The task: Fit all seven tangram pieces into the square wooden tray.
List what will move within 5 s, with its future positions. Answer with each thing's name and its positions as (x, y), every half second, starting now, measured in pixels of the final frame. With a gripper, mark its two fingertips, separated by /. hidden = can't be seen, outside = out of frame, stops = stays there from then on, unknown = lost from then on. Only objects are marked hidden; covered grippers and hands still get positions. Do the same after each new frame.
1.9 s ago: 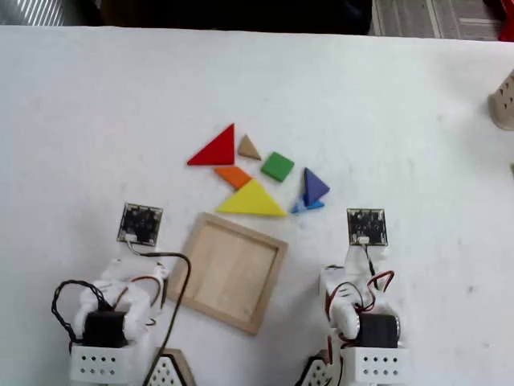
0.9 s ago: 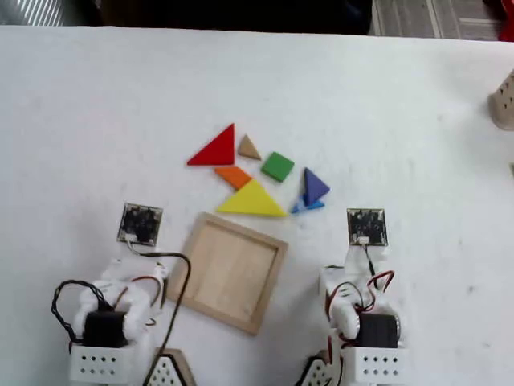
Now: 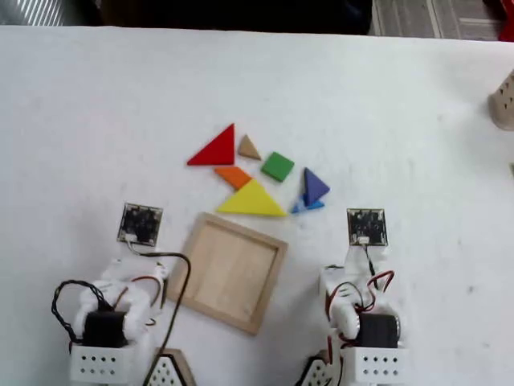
left gripper: (138, 269)/(146, 270) (138, 269)/(146, 270) (138, 269)/(146, 270) (138, 269)/(146, 270) (134, 260)/(145, 261) (129, 237)/(147, 234) (118, 232)/(151, 224) (105, 232)/(156, 220) (97, 229)/(153, 218) (91, 225)/(147, 216) (90, 222)/(146, 216)
right gripper: (352, 270)/(360, 270) (352, 270)/(360, 270) (352, 270)/(360, 270) (350, 270)/(358, 270) (356, 268)/(364, 268) (356, 255)/(364, 254) (332, 239)/(340, 236) (301, 223)/(310, 219) (276, 212)/(285, 207) (255, 204)/(264, 199) (245, 202)/(254, 197)

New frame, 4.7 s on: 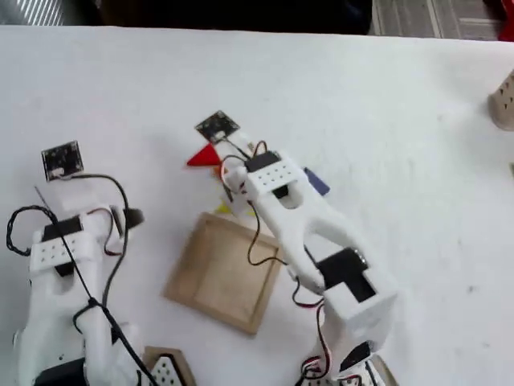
square wooden tray: (226, 273) (226, 273) (225, 275) (220, 280) (219, 282) (219, 283) (219, 283) (210, 279) (206, 278) (196, 274) (181, 250)
large yellow triangle: (250, 202) (249, 205) (245, 208) (231, 218) (227, 221) (227, 223) (227, 223) (227, 221) (226, 220) (226, 217) (224, 197)
left gripper: (88, 223)/(144, 216) (91, 222)/(147, 216) (92, 222)/(148, 216) (91, 220)/(146, 212) (109, 220)/(161, 219) (131, 220)/(180, 228) (151, 240)/(187, 252) (160, 249)/(190, 260) (159, 251)/(179, 257) (154, 247)/(168, 251) (142, 230)/(155, 233)
right gripper: (247, 201)/(255, 195) (244, 203)/(253, 197) (242, 207)/(251, 200) (240, 209)/(249, 203) (253, 207)/(262, 202) (269, 204)/(279, 199) (303, 198)/(313, 195) (310, 196)/(320, 194) (310, 197)/(320, 194) (314, 197)/(324, 195) (320, 195)/(330, 194)

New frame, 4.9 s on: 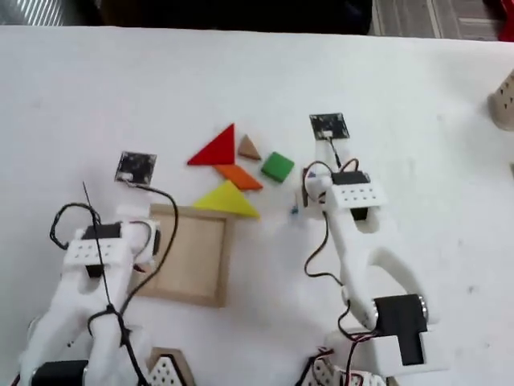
square wooden tray: (183, 255) (172, 234) (164, 225) (168, 227) (168, 227) (168, 229) (167, 234) (169, 244) stops
large yellow triangle: (226, 202) (216, 180) (210, 168) (210, 168) (210, 168) (212, 173) (220, 185) (234, 210) (236, 215) stops
orange parallelogram: (239, 178) (243, 175) (243, 173) (243, 173) (243, 173) (245, 176) (253, 185) (271, 209) hidden hidden hidden
large red triangle: (217, 150) (217, 146) (215, 134) stops
left gripper: (145, 236)/(157, 239) (132, 212)/(146, 216) (121, 214)/(139, 220) (125, 218)/(150, 227) (121, 216)/(161, 227) (117, 215)/(164, 224) (116, 215)/(163, 224) (116, 215)/(162, 224) (116, 215)/(162, 224) (86, 207)/(138, 203) (104, 206)/(143, 207)
right gripper: (320, 195)/(330, 194) (320, 196)/(330, 194) (315, 193)/(324, 191) (288, 174)/(297, 171) (240, 152)/(250, 148) (220, 158)/(229, 153) (222, 171)/(231, 166) (238, 195)/(247, 190) (255, 216)/(263, 210) (254, 217)/(263, 211) (261, 211)/(270, 206)

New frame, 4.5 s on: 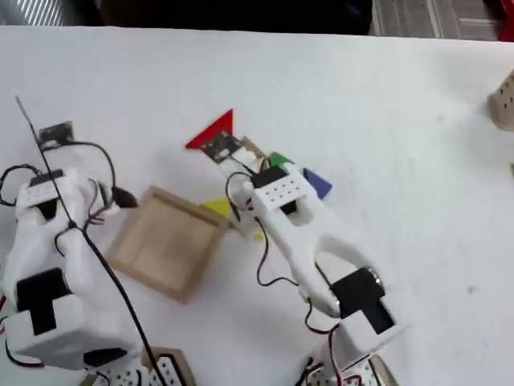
square wooden tray: (169, 244) (169, 244) (169, 244) (162, 237) (137, 221) stops
large yellow triangle: (236, 214) (236, 213) (237, 213) (236, 208) (236, 207) (235, 207) (235, 207) (234, 207) (228, 206) (221, 207) (218, 203)
left gripper: (86, 207)/(138, 203) (104, 206)/(143, 207) (122, 205)/(148, 210) (123, 203)/(137, 206) (86, 204)/(100, 202) (88, 201)/(115, 202) (86, 203)/(121, 202) (84, 206)/(126, 202) (83, 207)/(128, 202) stops
right gripper: (254, 217)/(263, 211) (261, 211)/(270, 206) (268, 205)/(277, 200) (272, 202)/(281, 197) (272, 202)/(281, 197) (251, 209)/(260, 203) (246, 211)/(255, 205) (241, 214)/(250, 207) (232, 214)/(241, 207) (226, 220)/(234, 213) (239, 213)/(247, 206)

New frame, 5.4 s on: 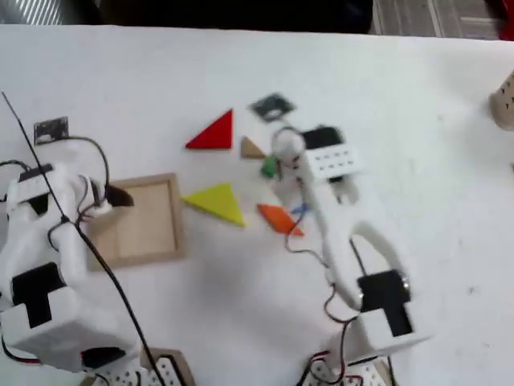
square wooden tray: (135, 221) (162, 224) (177, 226) stops
large yellow triangle: (218, 203) (232, 203) (239, 203) stops
dark blue triangle: hidden hidden (316, 189) (312, 188) (309, 185) (308, 185) (308, 186) (307, 186) (284, 192) (284, 196) (289, 198)
left gripper: (88, 207)/(134, 203) (118, 213)/(166, 218) (132, 213)/(183, 224) (130, 213)/(181, 223) (130, 213)/(181, 223) (130, 213)/(181, 223) (130, 213)/(181, 223) (127, 212)/(178, 220) (113, 212)/(165, 215) (109, 212)/(161, 213) (108, 211)/(161, 212)
right gripper: (287, 193)/(296, 189) (307, 192)/(318, 190) (314, 189)/(328, 187) (304, 182)/(329, 179) (299, 175)/(326, 173) (299, 179)/(324, 175) (299, 183)/(322, 178) (300, 184)/(320, 180) (273, 189)/(293, 184) (275, 197)/(295, 191) (285, 202)/(304, 197)

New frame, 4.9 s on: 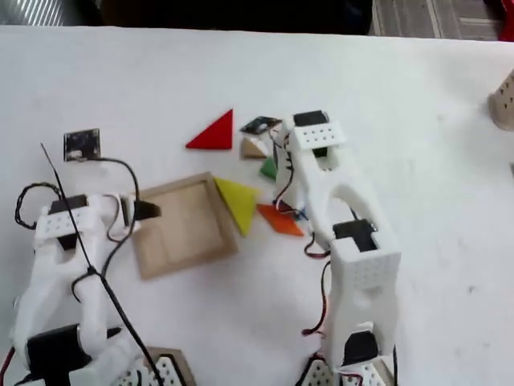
large yellow triangle: (239, 203) (239, 203) (239, 203) (239, 203) (238, 202) (238, 202) (238, 202) (235, 199) (232, 196) stops
dark blue triangle: (290, 199) (287, 198) (285, 196) (282, 195) (282, 197) (281, 199) (280, 200) (277, 197) (274, 194) (271, 191) (271, 191)

